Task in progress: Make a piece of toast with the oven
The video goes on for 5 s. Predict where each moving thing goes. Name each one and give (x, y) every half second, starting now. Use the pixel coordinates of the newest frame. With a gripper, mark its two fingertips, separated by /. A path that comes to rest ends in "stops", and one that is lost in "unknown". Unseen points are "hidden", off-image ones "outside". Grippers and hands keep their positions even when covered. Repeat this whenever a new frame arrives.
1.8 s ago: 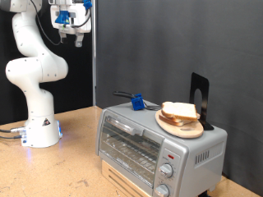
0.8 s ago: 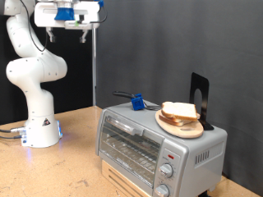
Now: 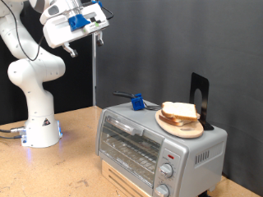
glass oven door with gray handle: (129, 148) (129, 148) (129, 148) (129, 148) (129, 148) (129, 148) (129, 148) (128, 148) (124, 151) (117, 157) (113, 161)
gripper: (77, 55)/(99, 46) (76, 62)/(94, 50) (78, 69)/(97, 56) (83, 86)/(104, 71) (95, 98)/(116, 83) (97, 103)/(117, 89) (99, 117)/(119, 104) (95, 130)/(116, 118) (86, 137)/(108, 126) (66, 157)/(91, 147) (61, 162)/(86, 152)

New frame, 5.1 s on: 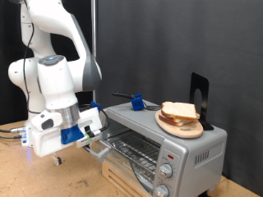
glass oven door with gray handle: (113, 161) (115, 159) (116, 158) (123, 152) (127, 149) (129, 148) (128, 148) (126, 149) (120, 154) (111, 164) (108, 171)
gripper: (61, 162)/(87, 152) (65, 161)/(89, 150) (69, 160)/(93, 147) (80, 152)/(103, 138) (93, 141)/(113, 127) (100, 134)/(120, 120) (99, 125)/(118, 111) (85, 130)/(106, 118) (66, 141)/(90, 131) (49, 156)/(76, 147) (40, 165)/(67, 158)

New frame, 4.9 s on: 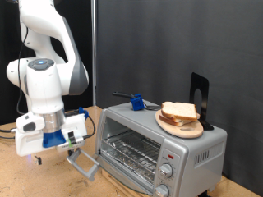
glass oven door with gray handle: (108, 169) (104, 180) (103, 183) (102, 185) stops
gripper: (42, 163)/(69, 155) (33, 179)/(61, 174) (33, 193)/(61, 187) (32, 190)/(60, 184) (28, 189)/(56, 184) (20, 175)/(49, 169) (33, 167)/(59, 156) (47, 141)/(69, 124) (50, 126)/(71, 108) (77, 105)/(92, 88) (85, 95)/(96, 83)

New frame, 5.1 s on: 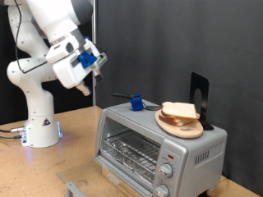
gripper: (89, 93)/(99, 81) (113, 70)/(117, 63) (118, 60)/(121, 56) (122, 66)/(125, 61) (124, 69)/(127, 64) (129, 81)/(131, 76) (132, 93)/(133, 88) (134, 102)/(136, 96) (136, 104)/(137, 98) (137, 106)/(137, 99) (137, 107)/(137, 101)

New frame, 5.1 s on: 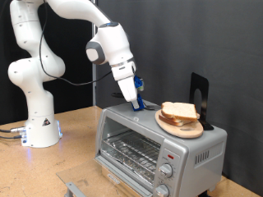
gripper: (137, 107)/(137, 101) (137, 106)/(137, 102) (137, 106)/(137, 102) (138, 107)/(137, 102) (138, 107)/(138, 101) (140, 106)/(139, 99) (139, 104)/(139, 96) (139, 103)/(138, 95) (138, 104)/(137, 96) stops

